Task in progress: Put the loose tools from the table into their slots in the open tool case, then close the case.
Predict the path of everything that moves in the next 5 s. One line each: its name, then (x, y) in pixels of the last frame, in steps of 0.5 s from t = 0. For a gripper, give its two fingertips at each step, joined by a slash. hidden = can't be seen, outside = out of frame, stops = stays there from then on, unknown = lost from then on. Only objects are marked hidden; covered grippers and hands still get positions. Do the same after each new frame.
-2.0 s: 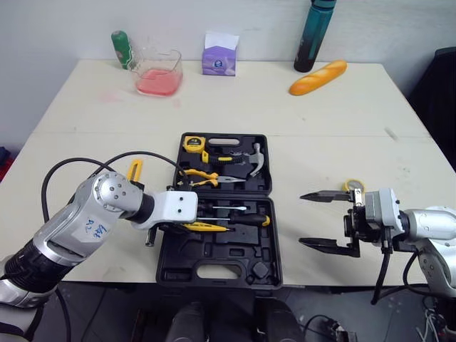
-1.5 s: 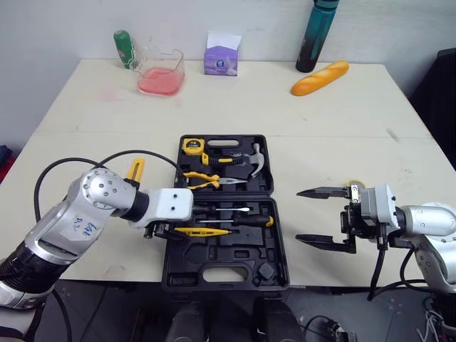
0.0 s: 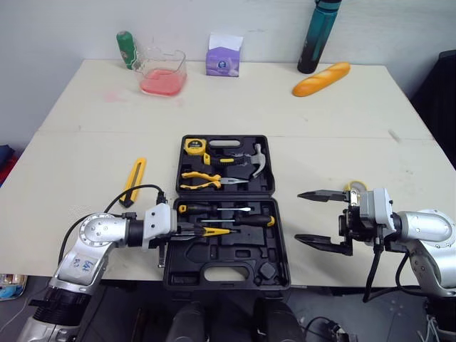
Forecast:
yellow voltage tester pen: (204, 232) (204, 232) (203, 232) (201, 233) (197, 235) (196, 235) (196, 235) (198, 234) (199, 234) (201, 233) (203, 232)
yellow utility knife: (133, 182) (135, 183) (133, 184) (129, 186) (124, 188) (123, 189) (123, 189) (125, 187) (127, 185) (129, 184) (133, 183)
yellow tape roll: (356, 190) (356, 190) (355, 189) (351, 188) (347, 186) (345, 185) (345, 185) (347, 187) (350, 187) (352, 188) (355, 190)
left gripper: (204, 228)/(204, 233) (207, 226)/(204, 232) (191, 213)/(188, 220) (102, 202)/(110, 212) (23, 221)/(41, 230) (22, 223)/(45, 230) (49, 201)/(80, 210) (95, 194)/(122, 198) (120, 190)/(144, 191) (125, 186)/(144, 186) (130, 183)/(141, 183)
right gripper: (297, 195)/(294, 237) (298, 197)/(294, 238) (321, 186)/(315, 225) (402, 174)/(378, 204) (451, 180)/(433, 203) (430, 175)/(417, 199) (388, 158)/(366, 185) (336, 158)/(319, 192) (305, 165)/(296, 204) (297, 168)/(288, 207) (291, 169)/(284, 207)

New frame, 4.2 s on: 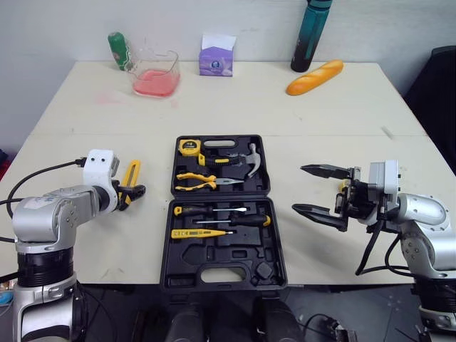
yellow utility knife: (128, 185) (131, 184) (132, 180) (153, 179) (198, 206) (221, 248) (218, 252) (219, 255) (220, 259) stops
left gripper: (122, 187)/(145, 188) (127, 185)/(143, 185) (129, 180)/(141, 180) (149, 176)/(157, 186) (194, 199)/(195, 220) (217, 239)/(217, 259) (217, 244)/(217, 262) (216, 232)/(215, 263) (215, 217)/(213, 262) (221, 221)/(218, 247) (222, 237)/(219, 244)
right gripper: (300, 167)/(291, 207) (295, 168)/(287, 207) (296, 171)/(288, 210) (314, 180)/(306, 219) (328, 194)/(322, 234) (322, 204)/(320, 246) (320, 204)/(317, 246) (319, 204)/(315, 244) (317, 202)/(312, 242) (323, 197)/(316, 236) (327, 194)/(318, 233)

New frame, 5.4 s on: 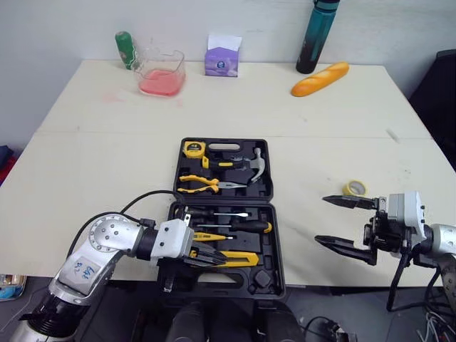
yellow voltage tester pen: (200, 237) (200, 237) (200, 237) (199, 236) (198, 235) (195, 237) (192, 238) stops
yellow tape roll: (355, 190) (355, 190) (355, 190) (355, 190) (353, 189) (349, 187) (344, 185) stops
left gripper: (227, 259)/(224, 264) (227, 254)/(223, 259) (222, 246)/(220, 254) (218, 237)/(217, 249) (179, 198)/(189, 226) (46, 184)/(80, 201) (5, 193)/(43, 202) (74, 184)/(102, 205) (165, 170)/(180, 207) (202, 175)/(210, 219) (202, 180)/(211, 223)
right gripper: (322, 199)/(314, 238) (307, 207)/(307, 252) (318, 202)/(314, 244) (330, 196)/(321, 236) (377, 176)/(357, 211) outside outside outside (380, 154)/(362, 175) (358, 176)/(351, 197) (351, 180)/(346, 203)

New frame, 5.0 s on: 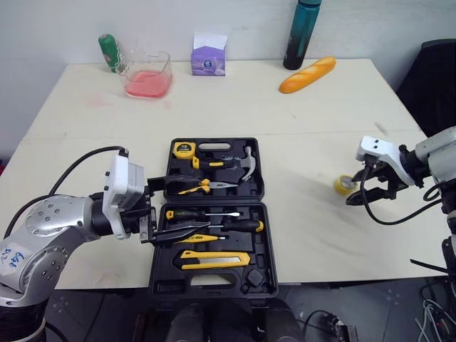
yellow tape roll: (345, 185) (348, 185) (321, 201) (295, 218) (272, 236) (258, 265) (257, 275) stops
left gripper: (202, 180)/(211, 223) (203, 181)/(210, 224) (199, 195)/(205, 240) (195, 209)/(200, 256) (192, 223)/(196, 271) (189, 232)/(194, 280) (187, 236)/(192, 283) (186, 234)/(192, 282) (186, 234)/(192, 282) (184, 232)/(190, 279) (182, 229)/(187, 278)
right gripper: (351, 180)/(346, 203) (345, 182)/(338, 207) (321, 200)/(318, 221) (297, 219)/(298, 234) (276, 238)/(279, 250) (263, 266)/(269, 276) (262, 275)/(268, 284) (259, 273)/(269, 284) (255, 276)/(284, 297) (258, 250)/(284, 279) (263, 268)/(266, 274)

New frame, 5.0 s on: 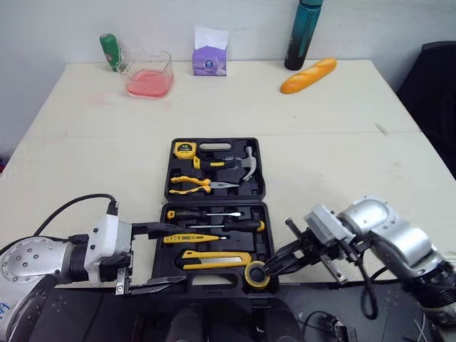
yellow voltage tester pen: (192, 238) (192, 238) (192, 238) (192, 238) (192, 238) (191, 239) (191, 238) (193, 232) (194, 226) stops
yellow utility knife: (212, 260) (212, 260) (212, 260) (212, 260) (212, 260) (212, 260) (212, 259) (213, 253) (214, 246) stops
yellow tape roll: (258, 275) (258, 275) (256, 276) (257, 276) (257, 276) (257, 276) (257, 275) (257, 269) (257, 261) stops
black plastic tool case: (214, 222) (214, 222) (214, 222) (214, 222) (214, 222) (214, 222) (215, 221) (215, 216) (216, 210) stops
left gripper: (182, 229)/(187, 278) (183, 234)/(185, 284) (182, 237)/(183, 287) (175, 227)/(179, 271) (116, 197)/(130, 214) (143, 203)/(145, 206) (164, 201)/(166, 204) (165, 195)/(168, 199) (160, 188)/(166, 196) (137, 170)/(157, 185) (154, 163)/(165, 171)
right gripper: (263, 268)/(266, 274) (247, 279)/(250, 284) (242, 279)/(246, 284) (250, 256)/(253, 261) (290, 189)/(290, 193) (279, 199)/(280, 203) (262, 202)/(263, 206) (262, 197)/(263, 201) (262, 191)/(264, 196) (290, 169)/(281, 185) (272, 166)/(268, 176)

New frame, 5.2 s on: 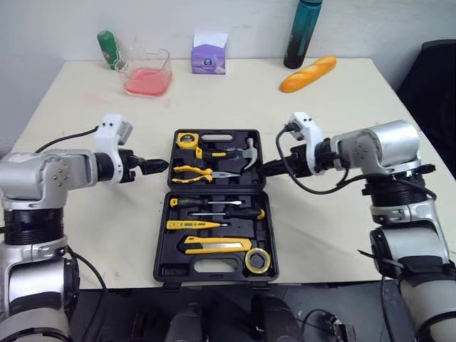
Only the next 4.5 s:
yellow voltage tester pen: (195, 224) (194, 225) (193, 225) (194, 224) (193, 219) (194, 203) (195, 193) hidden hidden hidden
yellow utility knife: (214, 245) (213, 245) (213, 245) (213, 245) (212, 238) (213, 220) (214, 209) hidden hidden hidden
yellow tape roll: (257, 260) (256, 260) (255, 260) (256, 260) (254, 254) (254, 235) (254, 224) hidden hidden hidden
black plastic tool case: (216, 209) (215, 209) (215, 209) (216, 208) (215, 200) (215, 178) (216, 172) (222, 195) (224, 204) (229, 204)
left gripper: (165, 162)/(170, 165) (170, 166)/(171, 171) (175, 170)/(172, 175) (178, 170)/(175, 175) (179, 165)/(175, 170) (174, 151)/(172, 156) (167, 150)/(172, 154) (132, 175)/(148, 190) (110, 171)/(134, 189) (147, 164)/(154, 171)
right gripper: (259, 167)/(259, 173) (257, 169)/(259, 174) (255, 170)/(258, 175) (254, 168)/(258, 173) (256, 162)/(260, 167) (263, 154)/(264, 160) (272, 154)/(268, 160) (294, 163)/(283, 186) (310, 184)/(296, 214) (294, 232)/(292, 241)

